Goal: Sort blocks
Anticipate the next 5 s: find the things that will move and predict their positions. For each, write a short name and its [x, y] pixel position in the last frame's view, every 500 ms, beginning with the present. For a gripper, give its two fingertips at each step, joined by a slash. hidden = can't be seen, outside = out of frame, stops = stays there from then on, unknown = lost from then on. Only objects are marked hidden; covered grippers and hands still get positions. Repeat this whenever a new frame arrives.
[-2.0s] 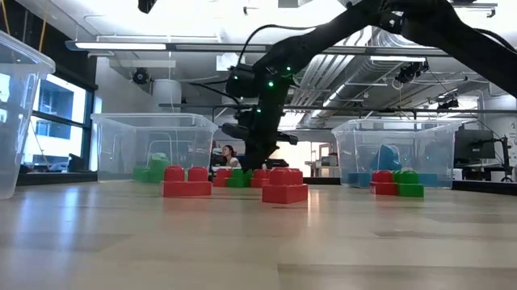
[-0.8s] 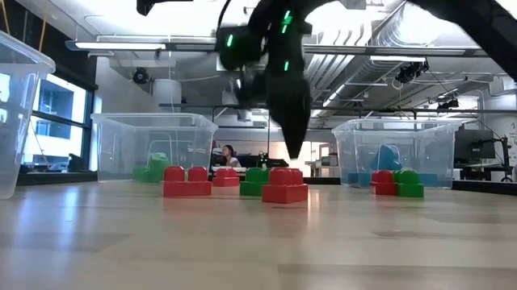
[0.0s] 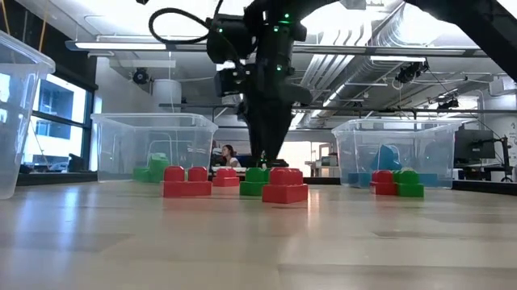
green two-stud block: [258, 182] [258, 182] [258, 182] [255, 180] [238, 133] [214, 33] hidden hidden hidden hidden [168, 98]
robot's left gripper: outside outside outside outside outside outside outside outside outside outside [169, 94]/[175, 91]
robot's right gripper: [260, 159]/[255, 159] [277, 187]/[268, 185] [275, 191]/[265, 188] [272, 192]/[267, 191] [247, 148]/[247, 148] [223, 49]/[223, 49] outside outside outside outside outside/[231, 0]

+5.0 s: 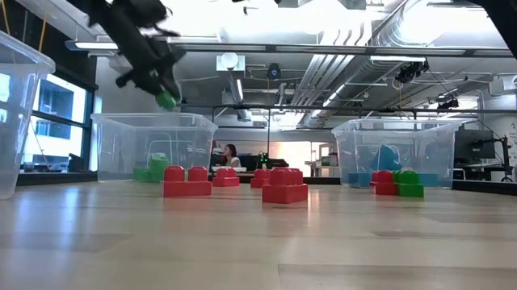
green two-stud block: [168, 98] [173, 122] [178, 145] [183, 164] stops
red block: hidden hidden hidden hidden hidden hidden hidden hidden hidden [9, 212] [21, 202]
robot's left gripper: [169, 94]/[175, 91] [169, 94]/[183, 91] [188, 28]/outside [164, 21]/outside [102, 21]/outside [77, 56]/[30, 16] outside outside outside outside [148, 148]/[148, 148]
robot's right gripper: outside/[231, 0] outside outside outside outside outside outside outside outside stops

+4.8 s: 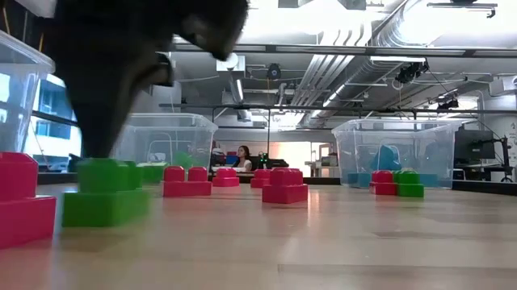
green two-stud block: [106, 196] [182, 197] [184, 197] [184, 197] [184, 197] [184, 197] [185, 197] [187, 154] [188, 89] [186, 73] [156, 136]
robot's left gripper: [92, 146]/[92, 146] [171, 142]/[171, 142] [131, 68]/[131, 68] [146, 59]/[135, 57] [230, 71]/[177, 60] [236, 139]/[161, 136] [229, 200]/[152, 205] [203, 202]/[178, 203] [207, 76]/[197, 71] [189, 69]/[192, 68] [172, 89]/[181, 89]

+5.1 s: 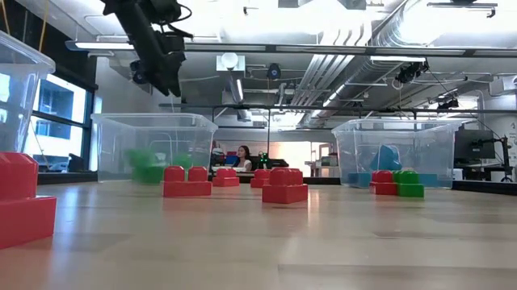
green two-stud block: [139, 160] [120, 175] stops
long green block: [408, 184] [408, 184] [403, 184] [398, 184] [393, 184] [404, 184] [405, 184] [415, 183] [379, 104] hidden hidden
red block: [384, 184] [384, 184] [380, 184] [376, 184] [372, 184] stops
robot's left gripper: [168, 90]/[178, 90] [207, 23]/outside [250, 7]/outside outside [220, 7]/outside [222, 3]/outside [223, 2]/outside outside outside outside outside
robot's right gripper: outside [339, 43]/[339, 43] [391, 106]/[391, 106] [420, 149]/[429, 150] [399, 181]/[421, 182] [413, 187]/[433, 185] [406, 188]/[425, 186] [427, 198]/[429, 198] [433, 137]/[434, 137] outside outside

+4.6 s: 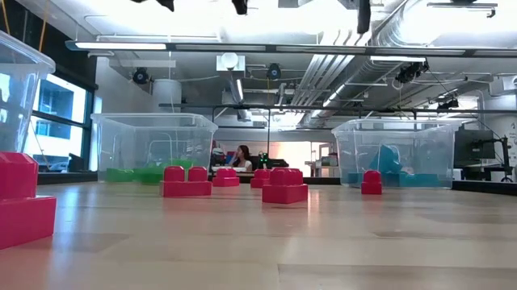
long green block: hidden hidden hidden hidden [253, 10] [200, 67] [151, 144] [144, 161] stops
red two-stud block: [187, 183] [187, 183] [187, 183] [187, 183] [187, 183] [187, 183] [187, 183] [187, 183] [187, 181] [188, 178] [150, 59]
robot's left gripper: outside outside outside outside outside [180, 76]/[185, 76] [158, 109]/[171, 109] [205, 61]/[203, 43] [193, 148]/[188, 146] [177, 186]/[175, 188] [175, 63]/[176, 59]
robot's right gripper: outside outside outside outside outside outside/[297, 6] outside/[297, 13] outside/[301, 6] outside/[303, 11] outside/[305, 18] [299, 0]/[306, 18]

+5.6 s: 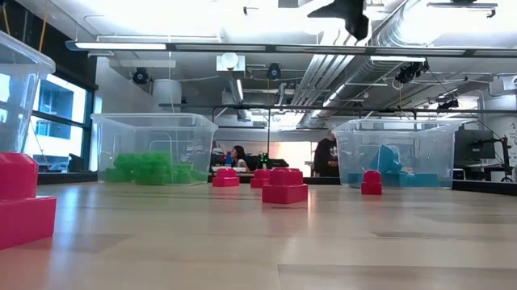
robot's right gripper: outside/[304, 18] outside outside outside outside outside outside outside outside outside outside

